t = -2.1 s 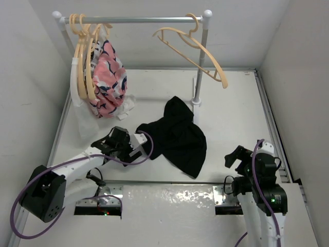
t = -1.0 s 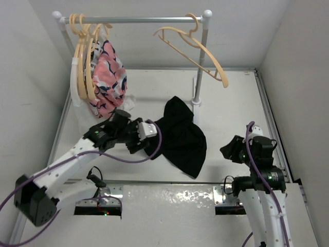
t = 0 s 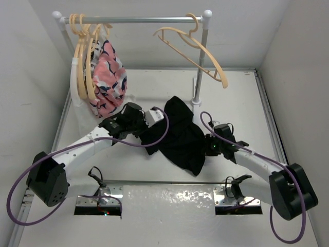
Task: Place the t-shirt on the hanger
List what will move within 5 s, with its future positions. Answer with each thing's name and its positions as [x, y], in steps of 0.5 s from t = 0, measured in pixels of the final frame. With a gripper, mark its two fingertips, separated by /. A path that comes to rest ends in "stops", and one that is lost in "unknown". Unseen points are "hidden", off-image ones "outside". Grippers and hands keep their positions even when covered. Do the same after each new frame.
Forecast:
black t-shirt: [176, 136] [181, 145] [181, 150] [181, 150] [181, 150] [179, 148] [178, 147] [177, 147] stops
robot's left gripper: [143, 126]/[143, 127] [137, 129]/[138, 130] [132, 131]/[136, 147] [119, 127]/[128, 140] [116, 126]/[125, 139] [130, 113]/[138, 128] [153, 111]/[159, 126] [160, 120]/[160, 123] [152, 115]/[153, 116] [151, 119]/[151, 120] [149, 120]/[150, 121]
robot's right gripper: [201, 152]/[201, 152] [216, 150]/[225, 149] [184, 155]/[199, 143] [167, 150]/[176, 143] [175, 148]/[175, 147] [172, 120]/[172, 120] [172, 114]/[173, 113] [172, 114]/[173, 114] [175, 132]/[192, 120] [197, 61]/[217, 51] [199, 55]/[216, 48]

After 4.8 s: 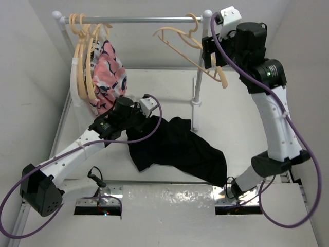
black t-shirt: [175, 147] [175, 147] [175, 147] [175, 147] [173, 145] [172, 144] [172, 144] [172, 144] [172, 144] [172, 144] [164, 140]
beige plastic hanger: [191, 51] [189, 51] [189, 48] [191, 43] [193, 85] [200, 118] [194, 128] [194, 127] [193, 122] [185, 127] [182, 131]
robot's left gripper: [150, 119]/[151, 119] [149, 119]/[150, 120] [149, 119]/[150, 120] [149, 117]/[150, 117] [146, 110]/[147, 110] [148, 111]/[149, 111] [149, 110]/[150, 111] [150, 112]/[151, 113] [149, 113]/[149, 114] [152, 114]/[153, 115] [161, 116]/[161, 117]
robot's right gripper: [204, 54]/[225, 46] [194, 64]/[204, 58] [198, 61]/[200, 60] [200, 52]/[203, 51] [203, 94]/[205, 92] [213, 127]/[215, 125] [207, 138]/[209, 137] [205, 131]/[207, 130] [206, 125]/[208, 124] [195, 130]/[197, 128] [195, 135]/[196, 133]

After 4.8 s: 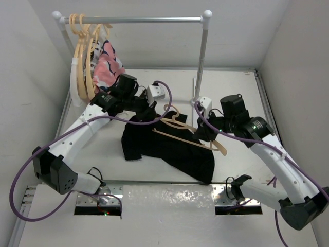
black t-shirt: [169, 142] [160, 138] [152, 136] [153, 136] [152, 133] [150, 132] [147, 130] [147, 127] [147, 128] [147, 129] [148, 131]
beige plastic hanger: [181, 131] [183, 131] [183, 133] [181, 139] [180, 135] [179, 131] [177, 125] [174, 126] [173, 120] [171, 118] [170, 118]
robot's left gripper: [157, 115]/[157, 116] [171, 111]/[171, 112] [179, 122]/[178, 129] [160, 127]/[162, 141] [158, 162]/[158, 163] [141, 104]/[141, 105] [120, 96]/[121, 97] [116, 82]/[117, 82] [117, 92]/[118, 92] [116, 87]/[127, 106] [147, 99]/[151, 117]
robot's right gripper: [193, 135]/[194, 133] [198, 132]/[200, 129] [194, 141]/[195, 138] [189, 144]/[191, 142] [188, 139]/[190, 138] [187, 137]/[188, 136] [188, 130]/[189, 128] [185, 133]/[185, 131] [186, 131]/[186, 129] [184, 130]/[184, 128] [184, 129]/[184, 127]

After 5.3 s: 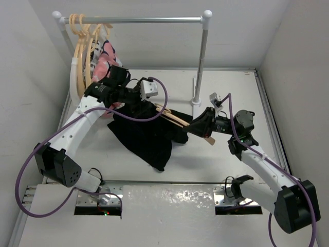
black t-shirt: [148, 131] [148, 132] [148, 132] [149, 129] [148, 129] [147, 130] [147, 135] [147, 136] [147, 138] stops
beige plastic hanger: [170, 117] [172, 119] [170, 116] [162, 100] [161, 101] [162, 103] [165, 118] [167, 124] [170, 125] [169, 126] [165, 125]
robot's left gripper: [150, 99]/[152, 113] [155, 112]/[155, 114] [153, 115]/[154, 118] [150, 106]/[152, 107] [150, 106]/[152, 108] [150, 109]/[152, 110] [150, 118]/[151, 121] [152, 123]/[153, 125] [155, 124]/[156, 127] [162, 123]/[162, 127] [161, 125]/[161, 127]
robot's right gripper: [183, 127]/[183, 126] [183, 120]/[184, 118] [180, 112]/[183, 106] [197, 96]/[208, 96] [169, 120]/[177, 122] [164, 117]/[175, 118] [175, 114]/[185, 98] [177, 123]/[179, 114] [179, 125]/[179, 123] [174, 123]/[175, 120] [171, 123]/[174, 114]

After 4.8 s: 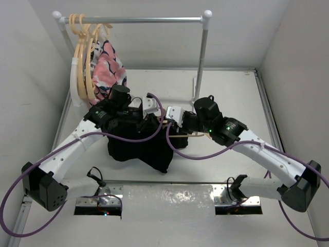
black t-shirt: [146, 139] [145, 139] [145, 138] [144, 138] [144, 138] [145, 138] [149, 139] [152, 139] [154, 141] stops
beige plastic hanger: [166, 126] [163, 122] [160, 117] [158, 115] [158, 115] [157, 116] [157, 121] [158, 123] [159, 125] [159, 128] [159, 128]
robot's left gripper: [162, 125]/[162, 127] [155, 122]/[156, 124] [154, 116]/[156, 118] [155, 115]/[157, 117] [155, 114]/[156, 115] [147, 117]/[148, 118] [145, 124]/[146, 126] [144, 122]/[144, 124] [153, 123]/[153, 126] [153, 130]/[154, 132] [152, 129]/[152, 131]
robot's right gripper: [172, 123]/[173, 120] [172, 107]/[190, 93] [189, 118]/[201, 117] [171, 125]/[181, 124] [160, 127]/[169, 128] [185, 125]/[185, 125] [193, 124]/[194, 124] [198, 120]/[199, 120] [202, 125]/[203, 125] [189, 127]/[189, 126] [179, 126]/[180, 125]

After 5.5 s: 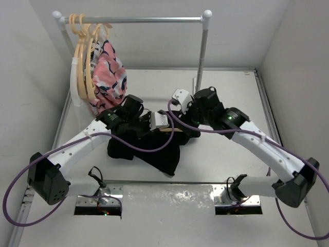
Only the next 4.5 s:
black t-shirt: [154, 141] [157, 143] [161, 144] [170, 144] [182, 137] [191, 130] [189, 119] [176, 94] [171, 84] [171, 84]
beige plastic hanger: [160, 129] [165, 129] [169, 128] [173, 126] [182, 113] [193, 101] [195, 79] [187, 49] [186, 41] [186, 44]
robot's left gripper: [155, 131]/[155, 133] [158, 131]/[158, 133] [159, 124]/[159, 127] [147, 115]/[149, 119] [140, 96]/[151, 111] [133, 84]/[147, 99] [127, 87]/[143, 97] [124, 111]/[139, 119] [123, 116]/[137, 123] [123, 119]/[137, 126]
robot's right gripper: [178, 126]/[186, 114] [177, 133]/[180, 122] [172, 132]/[172, 130] [181, 130]/[182, 128] [190, 122]/[191, 121] [201, 107]/[203, 106] [209, 91]/[212, 90] [186, 52]/[189, 51] [185, 43]/[188, 43] [182, 58]/[204, 56]

